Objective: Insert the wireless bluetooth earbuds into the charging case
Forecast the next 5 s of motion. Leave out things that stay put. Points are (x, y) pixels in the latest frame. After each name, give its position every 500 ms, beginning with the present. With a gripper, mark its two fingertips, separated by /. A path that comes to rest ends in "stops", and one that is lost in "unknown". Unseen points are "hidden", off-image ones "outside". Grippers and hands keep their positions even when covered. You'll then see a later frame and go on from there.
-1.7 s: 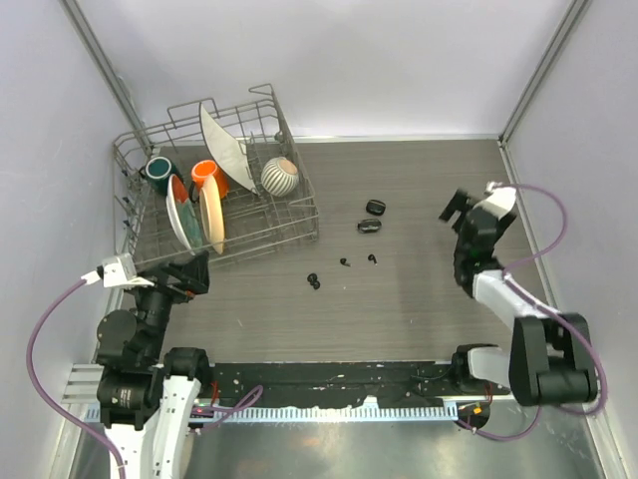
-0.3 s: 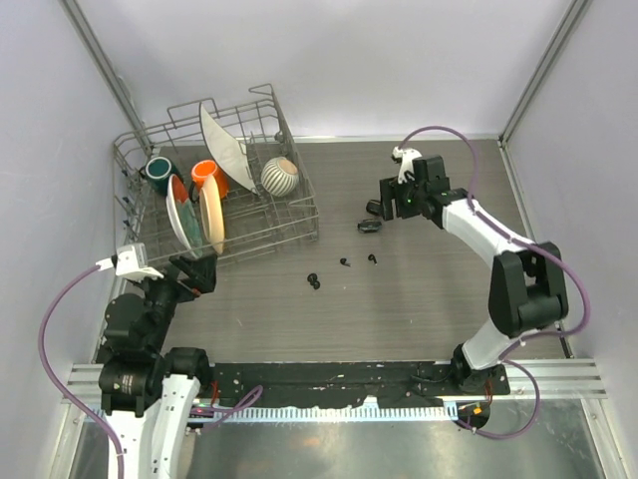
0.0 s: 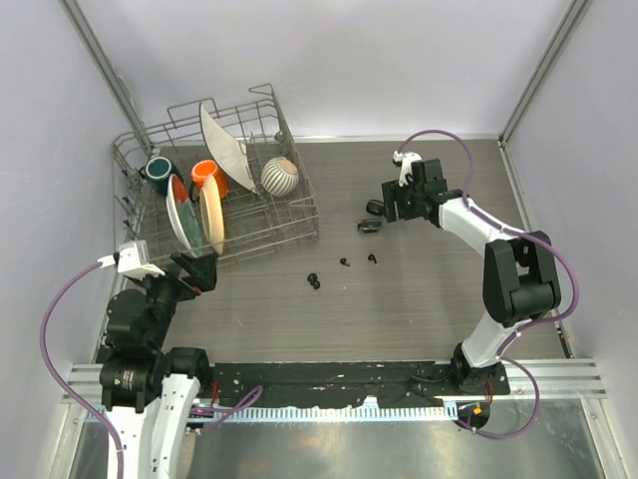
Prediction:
black earbud charging case with gold rim: (376, 207) (376, 207) (376, 207) hidden hidden (375, 208) hidden hidden hidden (378, 192) (356, 226)
robot's left gripper: (182, 261)/(213, 252) (180, 263)/(212, 255) (182, 263)/(213, 256) (182, 263)/(213, 256) (182, 263)/(213, 256) (182, 263)/(213, 256) (182, 263)/(213, 256) (182, 263)/(213, 256) (183, 263)/(214, 257) (215, 264)/(241, 263) (229, 270)/(249, 270)
robot's right gripper: (385, 215)/(407, 209) (382, 212)/(403, 200) (375, 213)/(390, 197) (375, 215)/(388, 200) (371, 216)/(384, 197) (374, 216)/(385, 205) (371, 218)/(390, 206) (373, 218)/(386, 208) (378, 215)/(392, 207) (357, 213)/(370, 200) (341, 262)/(350, 243)

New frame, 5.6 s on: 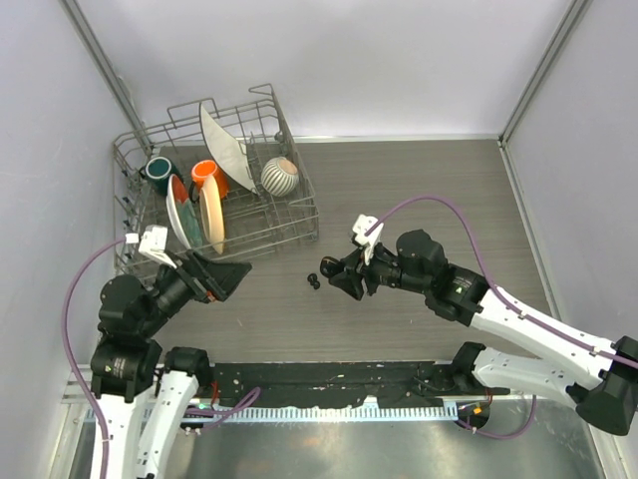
black earbud charging case with gold rim: (331, 266) (327, 270) (328, 269) (329, 269) (329, 268) (327, 267) (307, 263) (283, 259) (284, 257) stops
robot's left gripper: (228, 262)/(249, 262) (259, 266)/(283, 264) (290, 258)/(318, 261) (312, 265)/(333, 267) (321, 268)/(333, 270) (327, 268)/(330, 268) (292, 264)/(296, 265) (282, 259)/(287, 262) (283, 255)/(287, 259) (288, 256)/(292, 261) (289, 257)/(293, 261)
robot's right gripper: (330, 280)/(340, 263) (327, 282)/(336, 265) (328, 283)/(338, 266) (326, 280)/(336, 263) (326, 280)/(335, 263) (326, 280)/(335, 263) (330, 269)/(351, 252) (312, 248)/(327, 257) (300, 247)/(305, 269) (291, 248)/(294, 268) (291, 248)/(293, 264)

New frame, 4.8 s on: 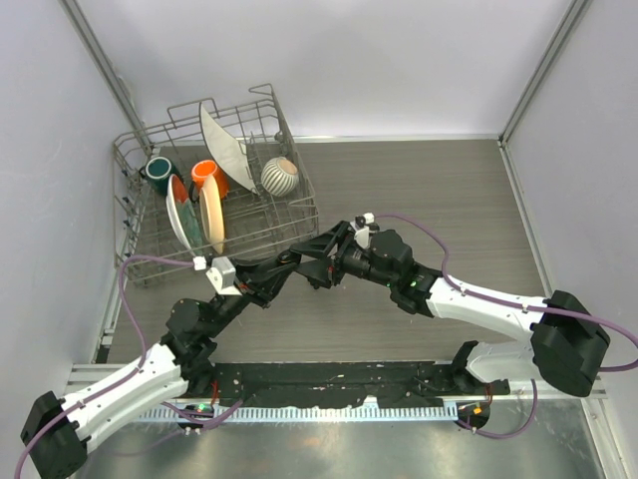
black earbud charging case with gold rim: (289, 258) (289, 258) (291, 259) (293, 260) (294, 261) (293, 276) (274, 273) (267, 274) (264, 276) (262, 277) (277, 278)
robot's left gripper: (289, 257)/(293, 262) (289, 256)/(293, 261) (291, 257)/(295, 262) (294, 259)/(298, 264) (295, 259)/(299, 265) (293, 275)/(296, 282) (270, 270)/(274, 277) (265, 272)/(270, 279) (263, 272)/(267, 280) (257, 274)/(261, 282) (280, 276)/(284, 283)
robot's right gripper: (291, 248)/(293, 267) (291, 248)/(292, 264) (292, 249)/(295, 264) (294, 251)/(298, 264) (295, 251)/(299, 263) (305, 247)/(318, 250) (319, 263)/(336, 246) (311, 275)/(324, 252) (310, 277)/(324, 254) (309, 278)/(323, 255) (300, 279)/(309, 257)

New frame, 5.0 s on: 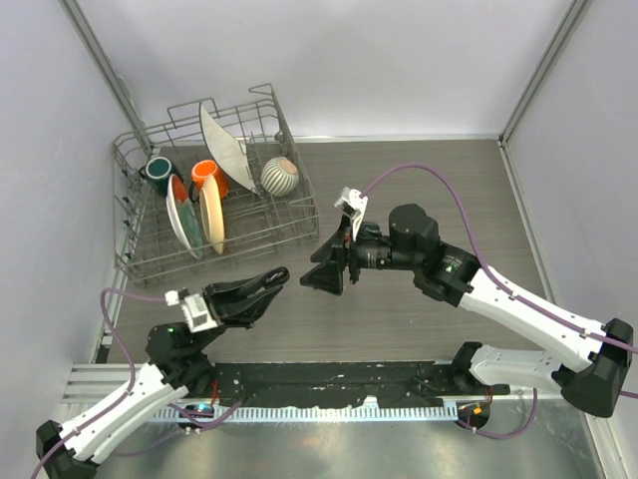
black earbud charging case with gold rim: (276, 277) (285, 280) (283, 281) (286, 280) (287, 279) (287, 279) (289, 282) (291, 285) (284, 282) stops
robot's left gripper: (275, 275)/(279, 283) (291, 279)/(295, 287) (281, 279)/(285, 287) (288, 278)/(292, 286) (288, 277)/(292, 285) (289, 278)/(293, 286) (292, 281)/(296, 288) (294, 288)/(297, 296) (287, 284)/(290, 292) (281, 281)/(285, 289) (281, 280)/(285, 288)
robot's right gripper: (301, 280)/(310, 258) (297, 280)/(305, 261) (297, 283)/(305, 265) (295, 279)/(302, 265) (294, 281)/(301, 267) (295, 279)/(302, 267) (294, 282)/(301, 271) (291, 272)/(298, 263) (287, 270)/(299, 255) (296, 259)/(309, 245) (316, 250)/(325, 246)

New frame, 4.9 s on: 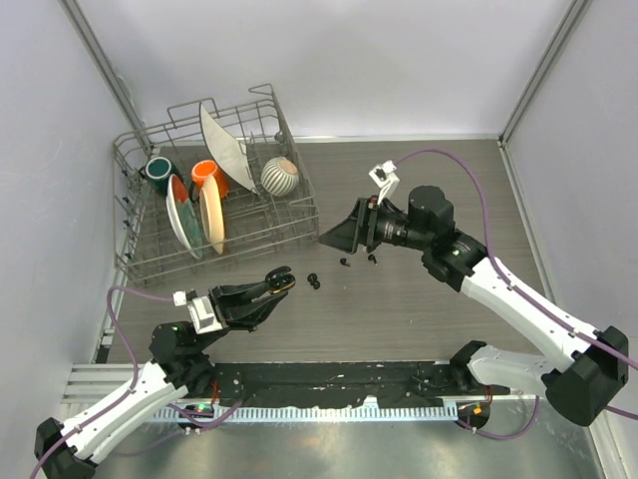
robot's right gripper: (320, 239)/(332, 234) (303, 272)/(308, 269) (293, 278)/(298, 277) (287, 277)/(291, 278) stops

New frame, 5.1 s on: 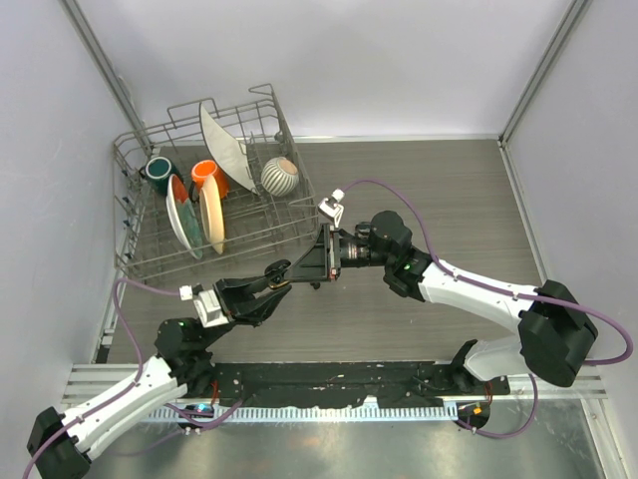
black earbud charging case with gold rim: (278, 274) (279, 274) (279, 274) (280, 277) (279, 276) (279, 275) (250, 275) (252, 276) (263, 277) stops
robot's left gripper: (283, 272)/(289, 283) (281, 272)/(287, 283) (285, 274)/(290, 283) (286, 274)/(291, 284) (283, 273)/(289, 284) (285, 275)/(288, 282) (257, 273)/(261, 281) (257, 274)/(262, 282) (269, 276)/(273, 283) stops
robot's right gripper: (285, 277)/(287, 279) (285, 277)/(287, 279) (285, 278)/(287, 280) (286, 280)/(288, 281) (285, 278)/(287, 280) (286, 279)/(287, 281) (315, 252)/(324, 254) (345, 257)/(363, 260) (367, 261)/(383, 263) (371, 257)/(385, 256) (370, 256)/(382, 254)

